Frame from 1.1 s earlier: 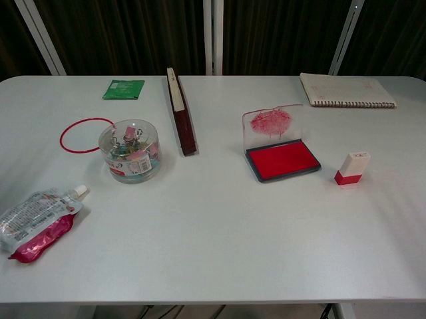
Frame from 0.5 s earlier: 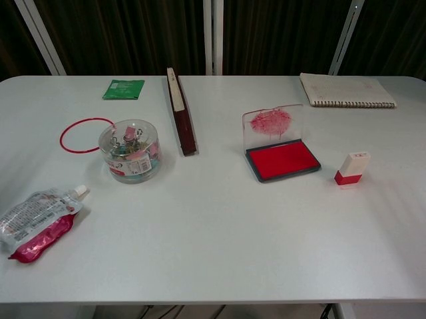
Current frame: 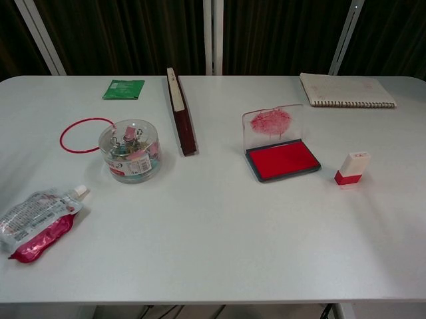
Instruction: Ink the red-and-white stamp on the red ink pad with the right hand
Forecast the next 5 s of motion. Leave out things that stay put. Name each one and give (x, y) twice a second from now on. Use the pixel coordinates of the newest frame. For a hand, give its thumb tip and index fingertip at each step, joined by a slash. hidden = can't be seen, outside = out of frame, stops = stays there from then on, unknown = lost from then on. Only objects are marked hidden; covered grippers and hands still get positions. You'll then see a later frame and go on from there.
red-and-white stamp: (352, 169) (352, 169) (352, 169) (352, 169) (352, 169) (351, 167) (351, 162) (330, 145) (307, 138) (299, 141) (295, 145)
grey-and-black right robot hand: outside (398, 171)/(359, 98) (364, 175)/(333, 126) (356, 174)/(341, 147) (351, 174)/(340, 156) (349, 172)/(342, 158) (347, 167)/(342, 154) (326, 150)/(320, 137) (303, 143)/(297, 132) (295, 146)/(288, 135) (292, 151)/(285, 141)

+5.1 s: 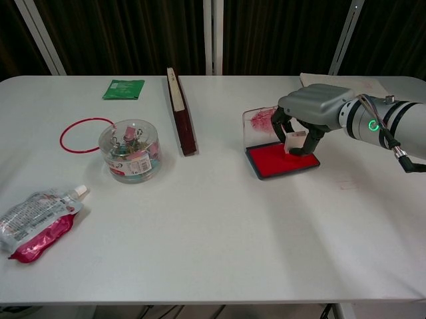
red-and-white stamp: (294, 146) (298, 141) (352, 157) (361, 172) (357, 175) (357, 176) (358, 175) (357, 173) (358, 173) (363, 177) (363, 177)
grey-and-black right robot hand: (291, 152)/(284, 142) (293, 146)/(287, 136) (347, 162)/(339, 152) (357, 177)/(349, 167) (353, 180)/(346, 170) (354, 181)/(346, 171) (356, 180)/(348, 172) (361, 177)/(347, 168) (367, 173)/(347, 163) (373, 167)/(351, 156) outside

